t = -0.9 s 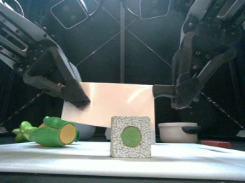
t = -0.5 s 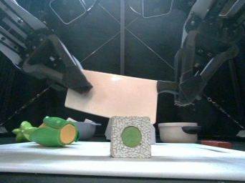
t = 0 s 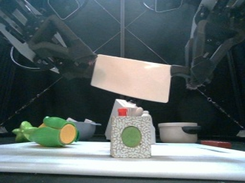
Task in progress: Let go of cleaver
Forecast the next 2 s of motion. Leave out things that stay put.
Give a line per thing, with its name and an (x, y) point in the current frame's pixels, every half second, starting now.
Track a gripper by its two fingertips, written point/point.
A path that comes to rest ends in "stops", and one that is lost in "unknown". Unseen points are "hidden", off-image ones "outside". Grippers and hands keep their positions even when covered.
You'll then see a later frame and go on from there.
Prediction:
toy cleaver with black handle: (136, 78) (176, 99) (216, 119) (224, 146) hidden
left gripper: (94, 61)/(92, 73) (85, 61)/(86, 72) (75, 61)/(81, 71) (75, 63)/(80, 73) (75, 66)/(80, 76)

